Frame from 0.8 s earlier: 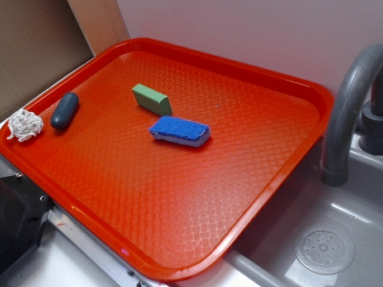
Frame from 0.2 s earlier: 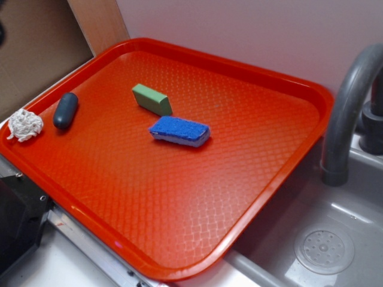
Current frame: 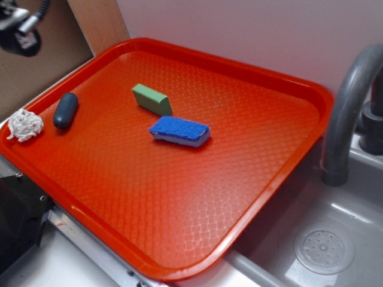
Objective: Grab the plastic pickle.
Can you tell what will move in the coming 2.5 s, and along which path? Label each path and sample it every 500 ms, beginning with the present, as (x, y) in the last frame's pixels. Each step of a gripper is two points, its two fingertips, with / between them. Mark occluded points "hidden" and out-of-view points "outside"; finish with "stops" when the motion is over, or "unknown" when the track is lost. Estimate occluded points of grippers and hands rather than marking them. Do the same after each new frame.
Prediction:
dark green plastic pickle: (66, 111) (66, 111) (66, 111) (68, 112) (70, 111) (73, 74)
robot's right gripper: outside/(28, 42) (21, 54)/(63, 60) (37, 85)/(75, 92) (59, 107)/(93, 114) (61, 109)/(87, 115) (61, 68)/(83, 77)

